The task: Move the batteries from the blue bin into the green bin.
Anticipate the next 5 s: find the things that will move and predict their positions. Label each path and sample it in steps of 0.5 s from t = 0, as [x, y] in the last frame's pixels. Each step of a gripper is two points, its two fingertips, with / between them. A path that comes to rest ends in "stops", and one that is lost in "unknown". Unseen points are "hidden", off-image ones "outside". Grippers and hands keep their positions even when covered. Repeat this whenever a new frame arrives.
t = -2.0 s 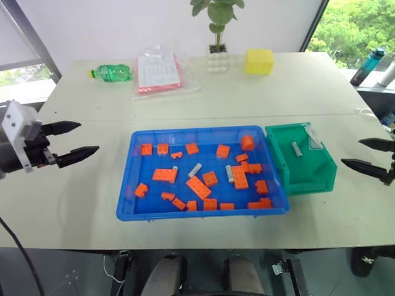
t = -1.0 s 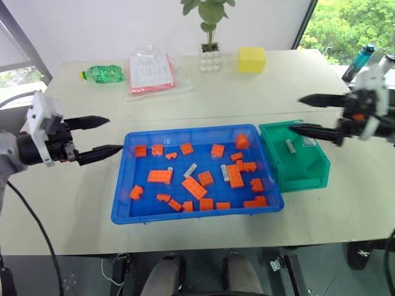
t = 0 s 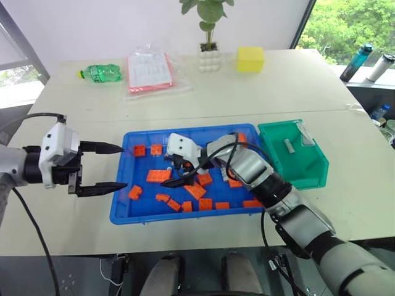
grey battery: [168, 176] [165, 182] [164, 183] [162, 183] [161, 182] [160, 181] [161, 183] [164, 187] [167, 189] stops
long orange brick: [159, 176] [155, 178] [138, 175] [141, 171] [140, 172] [140, 172] [140, 172] [141, 171] [141, 171] [142, 171] [144, 170]
long orange brick: [194, 187] [192, 188] [189, 188] [188, 189] [187, 191] [183, 194] [179, 196] [179, 196] [181, 197] [182, 198] [186, 196]
square orange brick: [204, 179] [202, 179] [201, 179] [200, 179] [199, 179] [199, 179] hidden [186, 181] [186, 181] [186, 181] hidden
small orange brick: [186, 207] [185, 207] [183, 207] [183, 207] [182, 208] [180, 208] [178, 208] [178, 208] [178, 208] [179, 208] [181, 207]
left gripper: [124, 150]/[128, 184] [127, 146]/[131, 181] [128, 143]/[133, 177] [133, 146]/[138, 181] [136, 151]/[141, 187] [132, 149]/[141, 184] [133, 142]/[143, 175] [135, 139]/[144, 172] [137, 143]/[147, 176] [140, 147]/[148, 180] [142, 145]/[151, 178]
right gripper: [164, 158]/[160, 184] [158, 169]/[156, 183] [144, 168]/[138, 181] [155, 159]/[150, 182] [167, 167]/[163, 191] [163, 169]/[159, 193] [159, 171]/[155, 189] [161, 170]/[157, 184] [166, 171]/[162, 191] [169, 178]/[165, 197] [169, 182]/[165, 198]

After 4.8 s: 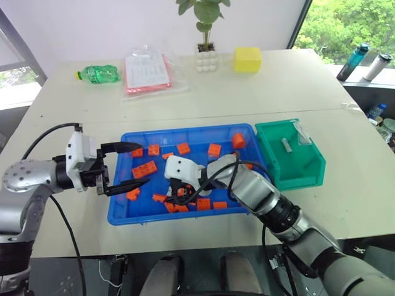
grey battery: [170, 190] [167, 184] [187, 145] [221, 117] [282, 138] [291, 158] hidden hidden hidden hidden [288, 158]
long orange brick: [184, 197] [189, 195] [190, 190] [192, 187] stops
square orange brick: hidden hidden hidden [199, 176] [200, 175] [200, 175] [200, 175] [199, 176] [199, 175] [205, 172] [211, 169]
left gripper: [142, 146]/[151, 179] [143, 143]/[151, 176] [144, 142]/[153, 175] [146, 141]/[155, 172] [147, 139]/[155, 169] [147, 140]/[156, 170] [148, 137]/[157, 169] [143, 136]/[154, 167] [141, 133]/[153, 164] [142, 130]/[154, 162] [143, 128]/[155, 160]
right gripper: [169, 181]/[165, 200] [170, 183]/[165, 195] [191, 144]/[186, 153] [225, 116]/[221, 122] [290, 129]/[281, 135] [262, 135]/[250, 148] [192, 144]/[190, 163] [187, 146]/[188, 164] [186, 151]/[186, 169] [186, 157]/[186, 170] [185, 163]/[186, 171]

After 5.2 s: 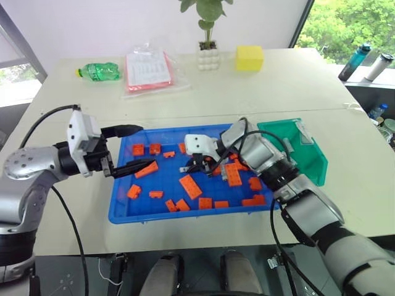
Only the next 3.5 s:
grey battery: [289, 158] [292, 161] [295, 164] [299, 166] [299, 166] hidden hidden [297, 166]
grey battery: [188, 168] [232, 157] [276, 146] hidden hidden hidden hidden [310, 140]
grey battery: [223, 172] [225, 172] [226, 172] [226, 172] [226, 172] [226, 172] [251, 160] [297, 139]
left gripper: [144, 128]/[156, 160] [148, 130]/[159, 161] [153, 131]/[163, 162] [156, 133]/[165, 164] [151, 132]/[162, 165] [155, 131]/[165, 164] [162, 130]/[170, 163] [168, 131]/[174, 163]
right gripper: [186, 164]/[186, 172] [205, 151]/[207, 163] [225, 138]/[228, 154] [231, 138]/[235, 163] [224, 151]/[231, 177] [221, 159]/[228, 181] [249, 151]/[247, 170] [302, 132]/[288, 149]

